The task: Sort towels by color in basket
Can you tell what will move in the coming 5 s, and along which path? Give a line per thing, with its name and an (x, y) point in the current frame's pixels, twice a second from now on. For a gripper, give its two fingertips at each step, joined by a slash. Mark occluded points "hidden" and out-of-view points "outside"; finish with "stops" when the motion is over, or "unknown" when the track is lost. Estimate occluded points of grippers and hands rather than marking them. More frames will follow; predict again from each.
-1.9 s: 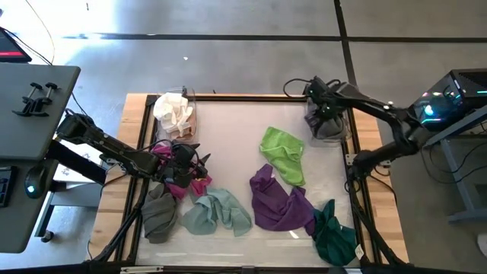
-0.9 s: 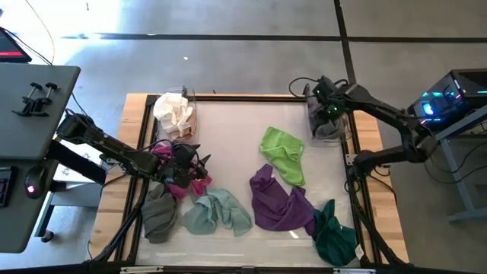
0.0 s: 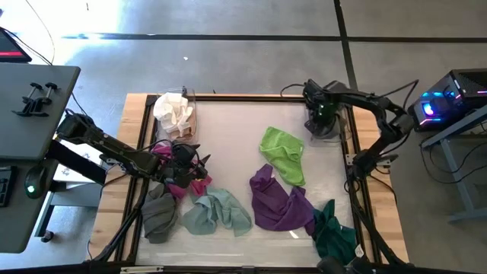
lime green towel: (284, 154) (284, 154) (284, 154) (284, 154) (284, 154) (284, 154) (284, 154) (284, 154) (284, 154) (278, 151) (262, 152)
robot's left gripper: (201, 145)/(210, 155) (201, 145)/(210, 155) (201, 145)/(210, 155) (201, 145)/(210, 155) (201, 145)/(210, 155) (201, 146)/(210, 155) (204, 146)/(213, 156) (228, 140)/(234, 153) (236, 141)/(242, 154) (238, 144)/(245, 158) (255, 156)/(258, 170)
robot's right gripper: (322, 125)/(322, 124) (330, 120)/(334, 118) (332, 131)/(332, 131) (329, 127)/(333, 124) (324, 113)/(328, 111) (324, 114)/(329, 112) (316, 105)/(324, 101) (286, 144)/(289, 136) (280, 161)/(282, 153) (275, 160)/(276, 157) (259, 152)/(259, 151)

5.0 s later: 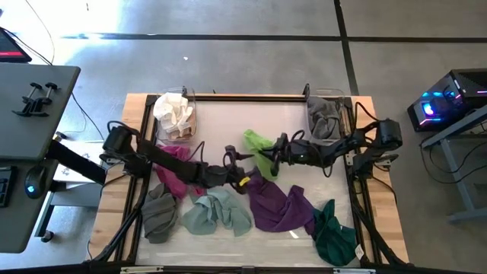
lime green towel: (262, 152) (256, 160) (257, 161) (257, 165) (204, 117) (174, 122) (175, 120) stops
robot's left gripper: (255, 156)/(258, 170) (255, 147)/(259, 159) (258, 151)/(262, 163) (254, 162)/(254, 163) (204, 116)/(204, 116) (172, 109)/(172, 109) (182, 116)/(186, 118) (174, 108)/(181, 111) (173, 117)/(181, 121) (165, 107)/(175, 111) (167, 106)/(177, 110)
robot's right gripper: (259, 152)/(259, 151) (256, 155)/(256, 155) (255, 158)/(255, 158) (256, 154)/(258, 150) (265, 152)/(268, 143) (264, 155)/(267, 147) stops

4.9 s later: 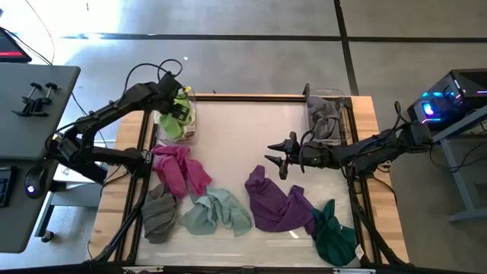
robot's left gripper: (168, 107)/(177, 111) (162, 107)/(174, 111) (162, 100)/(172, 103) (174, 110)/(177, 111) (180, 115)/(181, 115) (174, 110)/(180, 113) (175, 104)/(180, 107) (177, 110)/(182, 112) (181, 105)/(188, 108) (222, 135)/(226, 143) (240, 166)/(243, 175)
robot's right gripper: (265, 156)/(267, 148) (265, 156)/(267, 148) (265, 156)/(268, 148) (265, 157)/(268, 149) (266, 157)/(268, 149) (265, 157)/(268, 149) (265, 157)/(268, 149) (265, 157)/(268, 149) (265, 157)/(268, 149) (267, 169)/(267, 159) (281, 209)/(277, 199)

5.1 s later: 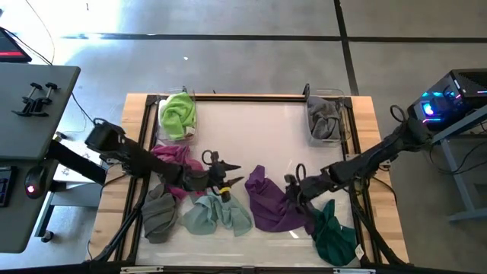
purple towel: (279, 204) (278, 203) (273, 195) (262, 159) (261, 158) (265, 165) (266, 169) (266, 171) (268, 174) (267, 174) (259, 172)
robot's left gripper: (241, 167)/(244, 176) (242, 168)/(245, 177) (250, 170)/(252, 180) (258, 167)/(260, 177) (260, 157)/(262, 167) (259, 153)/(262, 165) (263, 159)/(264, 171) (264, 160)/(265, 172) (270, 163)/(270, 176) (270, 170)/(269, 178) (264, 171)/(264, 171)
robot's right gripper: (284, 214)/(280, 204) (285, 220)/(280, 208) (278, 207)/(277, 205) (264, 158)/(264, 157) (261, 158)/(261, 157) (261, 166)/(261, 165) (262, 170)/(262, 169) (262, 171)/(262, 171) (261, 171)/(261, 170) (262, 176)/(261, 171) (275, 180)/(274, 171)

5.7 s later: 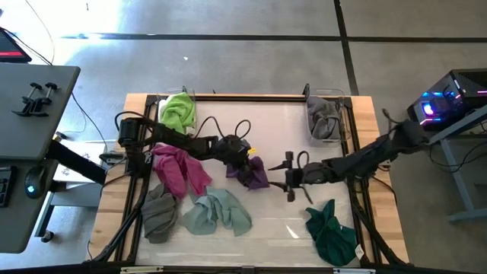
purple towel: (248, 169) (248, 170) (247, 170) (249, 174) (250, 173) (252, 172) (253, 173) (254, 174) (255, 173) stops
robot's left gripper: (256, 167)/(257, 168) (253, 165)/(255, 171) (243, 156)/(244, 165) (253, 178)/(250, 186) (257, 171)/(254, 181) (252, 172)/(252, 177) (253, 179)/(253, 179) (254, 178)/(254, 179) (240, 165)/(241, 172) (243, 157)/(245, 163) (253, 163)/(254, 169)
robot's right gripper: (267, 183)/(267, 171) (253, 181)/(253, 168) (258, 180)/(258, 175) (257, 182)/(257, 180) (258, 186)/(257, 180) (262, 181)/(260, 172) (259, 187)/(256, 174) (257, 180)/(254, 168) (259, 173)/(259, 171) (260, 175)/(260, 172) (256, 178)/(256, 167)

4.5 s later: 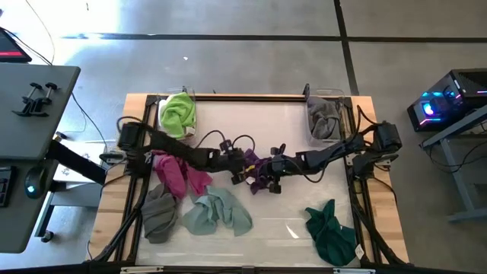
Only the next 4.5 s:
purple towel: (256, 171) (258, 172) (259, 174) (275, 167) (325, 122) stops
robot's left gripper: (243, 157)/(245, 163) (253, 163)/(254, 169) (254, 166)/(254, 172) (227, 158)/(229, 164) (241, 165)/(242, 171) stops
robot's right gripper: (260, 175)/(260, 172) (256, 178)/(256, 167) (256, 178)/(256, 167) (274, 162)/(274, 160) (327, 115)/(329, 114) (326, 116)/(327, 114) (323, 123)/(326, 117) (324, 111)/(331, 104) (332, 114)/(333, 113) (326, 121)/(327, 121)

